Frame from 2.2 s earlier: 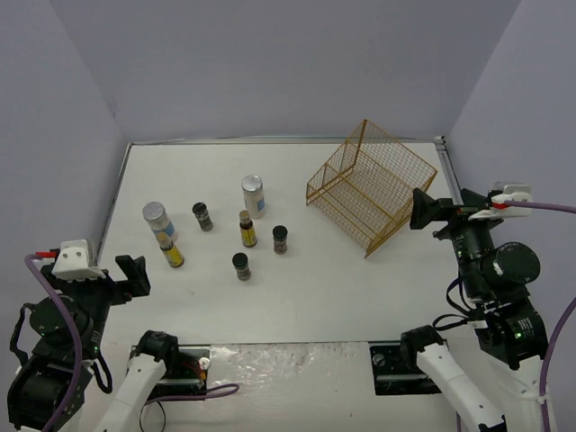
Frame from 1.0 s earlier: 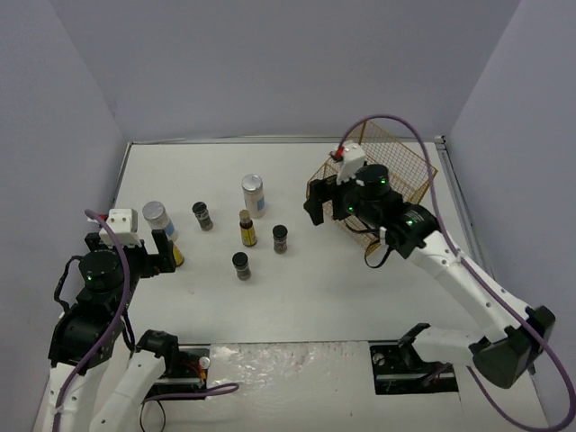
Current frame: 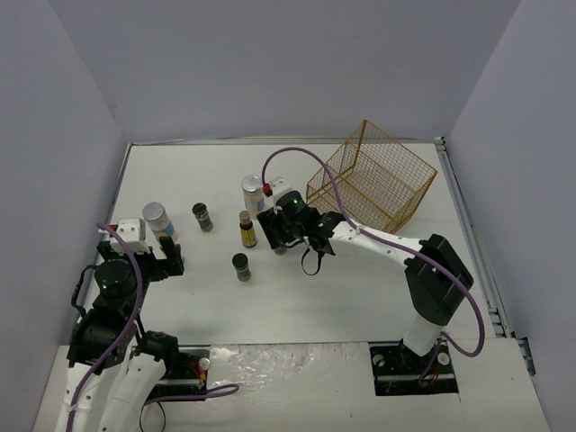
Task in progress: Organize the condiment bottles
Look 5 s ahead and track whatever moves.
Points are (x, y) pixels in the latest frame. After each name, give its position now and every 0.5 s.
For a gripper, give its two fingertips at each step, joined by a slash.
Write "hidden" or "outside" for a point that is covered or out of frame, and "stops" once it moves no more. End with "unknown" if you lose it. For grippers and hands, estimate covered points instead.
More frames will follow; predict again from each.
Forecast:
black-lidded spice jar: (280, 239) (282, 237) hidden hidden hidden hidden hidden hidden (332, 191) stops
robot's right gripper: (269, 236)/(288, 224) (276, 236)/(285, 230) (287, 208)/(298, 203) (325, 164)/(337, 165) (326, 178)/(336, 179) (326, 184)/(336, 185) (319, 186)/(340, 189) (300, 187)/(333, 183) (251, 259)/(273, 236) (236, 276)/(251, 253) (232, 274)/(242, 259)

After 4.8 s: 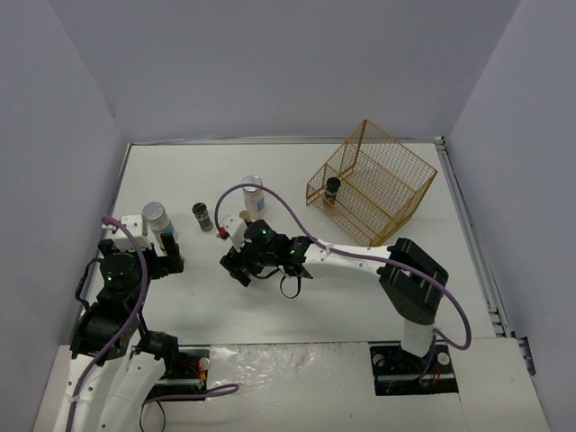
black-lidded spice jar: (241, 266) (242, 266) hidden hidden hidden hidden (349, 203) stops
robot's left gripper: (141, 248)/(177, 245) (141, 248)/(177, 245) (141, 248)/(177, 245) (141, 248)/(177, 245) (140, 248)/(177, 245) (140, 248)/(177, 245) (147, 245)/(182, 240) (174, 200)/(207, 195) (194, 208)/(223, 203) (196, 212)/(223, 206) (202, 210)/(214, 207)
robot's right gripper: (232, 275)/(244, 255) (235, 269)/(241, 260) (293, 202)/(305, 197) (347, 187)/(359, 188) (345, 203)/(356, 205) (342, 204)/(355, 207) (332, 198)/(362, 204) (341, 188)/(374, 193) (347, 192)/(380, 192) (344, 204)/(376, 200) (343, 206)/(374, 202)

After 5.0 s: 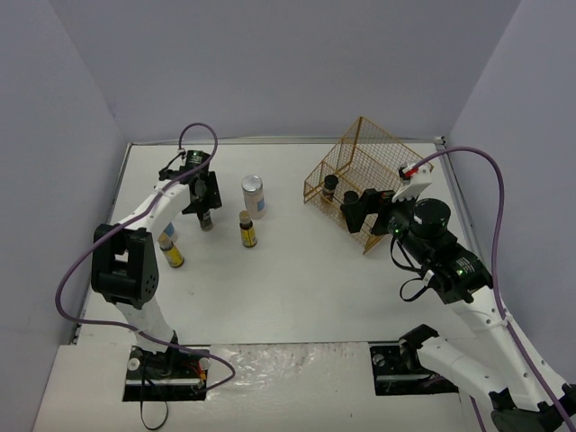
black-lidded spice jar: (203, 217) (210, 209) (260, 182) (292, 240) (289, 249) (289, 249) (289, 249) (289, 249) (289, 249) (289, 249) (313, 218)
robot's left gripper: (201, 210)/(215, 207) (203, 200)/(214, 198) (251, 173)/(262, 175) (291, 235)/(301, 240) (291, 241)/(301, 246) (285, 236)/(308, 247) (251, 191)/(284, 202) (142, 232)/(182, 233) (153, 260)/(189, 263) (156, 256)/(192, 257) (159, 255)/(194, 256)
robot's right gripper: (343, 206)/(374, 202) (342, 207)/(373, 202) (347, 205)/(379, 201) (363, 202)/(397, 201) (356, 212)/(389, 210) (351, 214)/(384, 211) (334, 212)/(364, 199) (288, 234)/(312, 216) (275, 247)/(297, 229) (278, 251)/(294, 238) (295, 233)/(304, 227)

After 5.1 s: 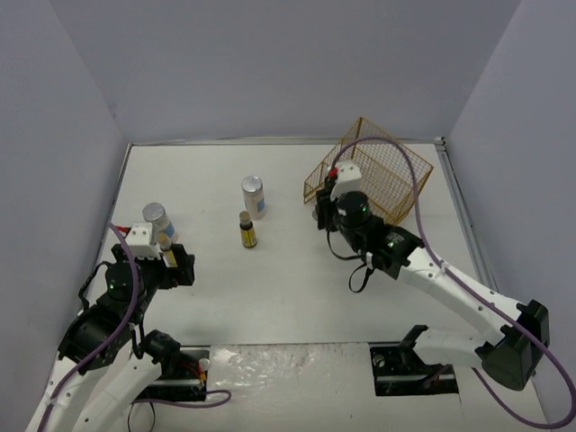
black-lidded spice jar: (322, 207) hidden hidden hidden (364, 214) hidden hidden (364, 214) stops
yellow-labeled bottle: (248, 229) (248, 229) (248, 229) (248, 229) (248, 229) (248, 229) (248, 229) (248, 229) (247, 229) (248, 228) (258, 217)
robot's right gripper: (320, 206)/(331, 203) (369, 203)/(380, 204) (362, 214)/(373, 215) (354, 212)/(369, 214) (346, 196)/(375, 198) (284, 210)/(309, 193) (248, 227)/(264, 205) (239, 234)/(250, 215) (239, 233)/(247, 221) (239, 231)/(244, 224) (253, 217)/(260, 210)

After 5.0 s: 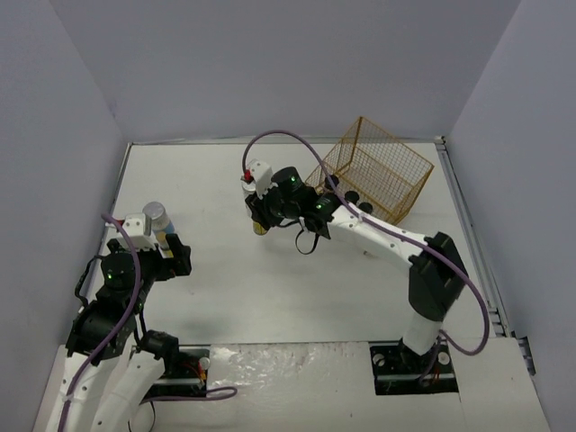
yellow-labeled bottle: (258, 217) hidden (351, 155) (350, 162) (345, 174) stops
yellow-labeled bottle: (170, 251) (170, 251) (170, 251) (170, 251) (170, 251) (170, 251) (170, 251) (170, 251) (170, 251) (171, 251) (194, 242)
robot's left gripper: (155, 250)/(190, 248) (155, 250)/(189, 247) (155, 250)/(190, 247) (155, 250)/(190, 247) (155, 250)/(189, 247) (155, 250)/(189, 247) (147, 255)/(182, 247) (148, 254)/(183, 244) (151, 253)/(179, 240) (162, 248)/(176, 241) (185, 242)/(194, 238)
robot's right gripper: (253, 217)/(260, 209) (326, 157)/(336, 155) (350, 146)/(361, 147) (346, 156)/(355, 158) (341, 165)/(350, 166) (335, 159)/(353, 163) (334, 146)/(363, 152) (345, 159)/(377, 160) (343, 181)/(373, 179) (342, 188)/(372, 184) (342, 189)/(372, 184)

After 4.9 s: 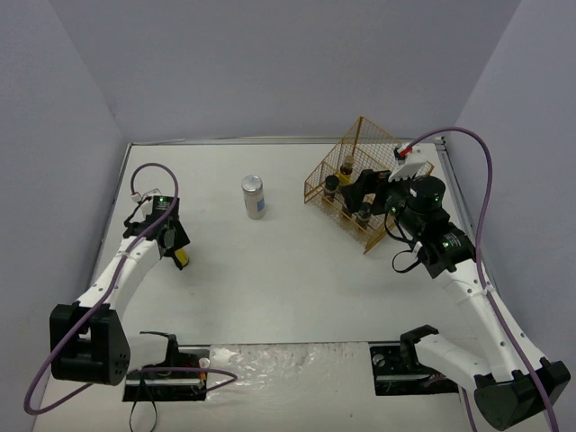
yellow-labeled bottle: (176, 249) (264, 213) (287, 234) (288, 233) (288, 233) (288, 233) (288, 233) (288, 233) (292, 227) (296, 222) hidden
robot's left gripper: (171, 246)/(180, 242) (260, 209)/(269, 210) (286, 228)/(295, 231) (285, 227)/(301, 233) (266, 198)/(297, 208) (169, 225)/(207, 228) (151, 253)/(188, 253) (156, 250)/(191, 247) stops
robot's right gripper: (342, 188)/(372, 184) (343, 192)/(373, 187) (343, 198)/(373, 193) (343, 199)/(373, 194) (340, 202)/(369, 194) (299, 210)/(326, 194) (273, 241)/(295, 223) (274, 238)/(290, 225) (281, 237)/(289, 230) (315, 183)/(325, 180) (373, 167)/(383, 169)

